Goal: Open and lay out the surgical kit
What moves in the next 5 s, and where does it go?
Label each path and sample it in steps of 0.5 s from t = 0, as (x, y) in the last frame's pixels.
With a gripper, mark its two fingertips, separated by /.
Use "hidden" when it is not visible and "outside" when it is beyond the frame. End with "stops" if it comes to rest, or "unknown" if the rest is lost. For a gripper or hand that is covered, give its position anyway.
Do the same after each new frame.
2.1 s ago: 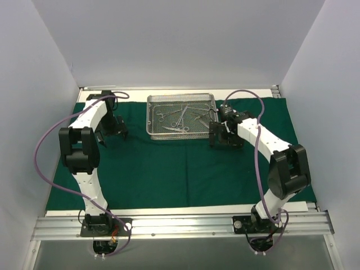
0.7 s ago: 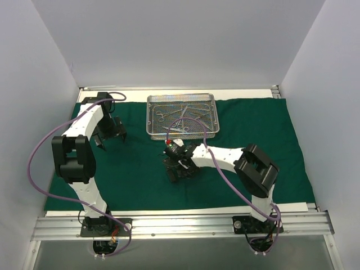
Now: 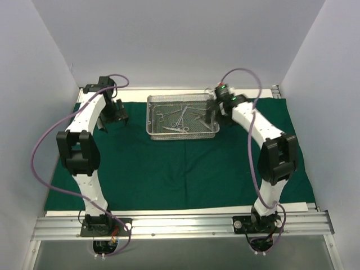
left gripper: (107, 133)/(126, 124) (113, 129)/(132, 123) (114, 126)/(131, 121) (109, 124)/(127, 118) (106, 124)/(124, 116) (108, 120)/(127, 112) (116, 124)/(134, 116) (119, 124)/(138, 116) (120, 121)/(139, 113) (124, 118)/(142, 111) (132, 121)/(150, 115)
right gripper: (208, 124)/(227, 125) (228, 110)/(244, 111) (227, 102)/(237, 104) (227, 103)/(233, 105) (228, 106)/(235, 107) (232, 124)/(250, 125) (219, 159)/(241, 159) (212, 173)/(235, 173) (217, 169)/(239, 171) (217, 131)/(238, 136) (211, 119)/(230, 121)

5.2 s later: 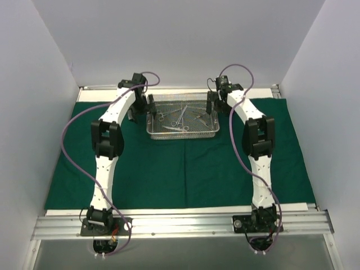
wire mesh instrument tray: (182, 116) (182, 116) (175, 116) (169, 128) (163, 140) (146, 132) (135, 139) (130, 142) stops
long steel tweezers: (201, 116) (201, 115) (196, 114) (190, 125) (180, 135) (162, 124) (151, 129) (147, 132) stops
short steel tweezers: (197, 109) (197, 108) (194, 108) (191, 120) (186, 130) (168, 117) (155, 122) (149, 124) stops
steel surgical scissors: (177, 129) (177, 129) (171, 128) (165, 138) (158, 147) (141, 139) (130, 144) (127, 147) stops
long steel needle holder: (180, 118) (180, 118) (172, 117) (167, 127) (161, 135) (141, 125) (128, 132) (124, 135) stops
ring-handled steel clamp: (167, 115) (167, 114) (159, 113) (152, 124) (143, 136) (124, 130) (113, 138) (107, 141) stops
flat steel scalpel handle: (205, 124) (205, 124) (198, 123) (194, 134) (188, 143) (171, 132) (160, 135) (158, 141) stops
left gripper: (136, 123)/(154, 118) (143, 120)/(150, 119) (136, 117)/(140, 117) (128, 129)/(131, 129) (121, 144)/(124, 144) (105, 144)/(108, 143) (97, 154)/(100, 153) (90, 160)/(108, 148) (106, 134)/(124, 123) (132, 130)/(146, 118) (144, 131)/(153, 120)
right gripper: (209, 114)/(227, 115) (212, 114)/(219, 114) (208, 114)/(212, 113) (204, 124)/(207, 123) (197, 132)/(200, 131) (177, 121)/(181, 120) (164, 123)/(168, 122) (152, 127)/(168, 126) (170, 114)/(189, 115) (194, 113)/(214, 115) (203, 115)/(224, 117)

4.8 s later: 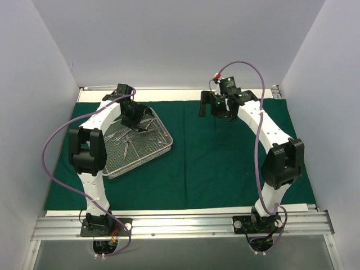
long steel tweezers: (147, 132) (147, 132) (147, 131) (148, 130) (149, 128) (154, 125) (161, 121) (167, 122) (169, 124) (171, 125) (188, 132)
left gripper: (141, 130)/(152, 117) (147, 132)/(155, 123) (151, 133)/(156, 127) (152, 131)/(156, 128) (153, 130)/(155, 127) (157, 129)/(159, 127) (162, 131)/(164, 129) (167, 134)/(169, 132) (170, 135)/(172, 133) (170, 135)/(174, 133) (159, 135)/(171, 132)
right gripper: (201, 116)/(222, 119) (205, 113)/(226, 116) (208, 111)/(228, 114) (207, 111)/(227, 114) (199, 115)/(218, 117) (177, 125)/(194, 127) (178, 117)/(192, 119) (174, 116)/(187, 118) (169, 119)/(181, 122) (169, 123)/(175, 125) (186, 127)/(189, 127)

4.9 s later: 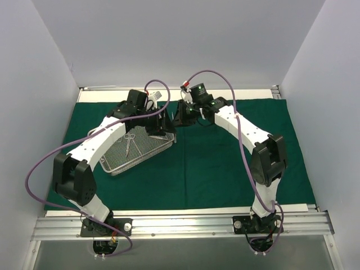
long steel tweezers: (174, 130) (239, 140) (246, 145) (253, 149) stops
left gripper: (165, 135)/(176, 132) (139, 134)/(152, 131) (137, 136)/(150, 133) (134, 138)/(147, 135) (135, 137)/(148, 133) (135, 130)/(148, 125) (140, 127)/(148, 124) (142, 123)/(148, 123) (141, 124)/(148, 123) (144, 125)/(147, 124) (145, 127)/(148, 126)
right gripper: (173, 124)/(175, 125) (238, 135)/(240, 135) (245, 140)/(247, 140) (251, 146)/(254, 146) (246, 142)/(255, 142) (228, 124)/(245, 122) (215, 119)/(235, 119) (215, 119)/(235, 121) (215, 121)/(235, 122) (216, 122)/(236, 123) (213, 125)/(233, 126)

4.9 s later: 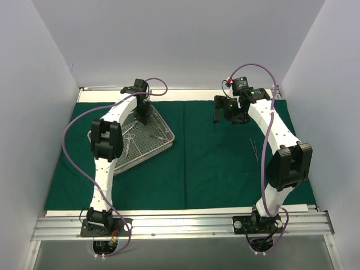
short steel tweezers: (147, 120) (153, 141) (159, 161) (161, 175) hidden hidden hidden (174, 181) hidden (246, 146) (247, 149)
left gripper: (145, 124)/(147, 123) (150, 144)/(153, 142) (156, 165)/(158, 163) (158, 180)/(160, 178) (156, 182)/(159, 179) (153, 180)/(162, 174) (151, 171)/(162, 162) (143, 157)/(156, 147) (132, 142)/(145, 135) stops
right gripper: (215, 123)/(236, 124) (200, 137)/(217, 142) (184, 152)/(197, 162) (167, 169)/(177, 181) (161, 179)/(168, 186) (164, 183)/(166, 185) (169, 181)/(171, 183) (187, 166)/(190, 168) (223, 142)/(226, 143) (243, 146)/(246, 146) (245, 151)/(248, 151)

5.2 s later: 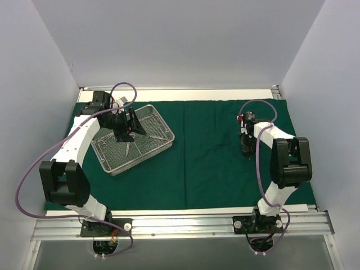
steel surgical scissors: (129, 144) (129, 144) (129, 144) (129, 144) (129, 144) (129, 144) (129, 144) (129, 144) (129, 143) (130, 138) (147, 137)
left gripper: (134, 141)/(147, 134) (128, 140)/(143, 133) (123, 138)/(139, 132) (121, 134)/(136, 131) (120, 132)/(135, 130) (121, 135)/(134, 134) (122, 141)/(132, 140) (126, 144)/(131, 143) (128, 142)/(131, 142) (130, 135)/(132, 134) (146, 135)/(149, 134)
right gripper: (246, 152)/(249, 152) (236, 139)/(242, 139) (227, 125)/(234, 125) (214, 126)/(222, 125) (209, 127)/(217, 127) (208, 128)/(215, 127) (208, 128)/(215, 128) (208, 128)/(215, 128) (204, 127)/(211, 126) (190, 119)/(198, 119) (166, 118)/(173, 121)

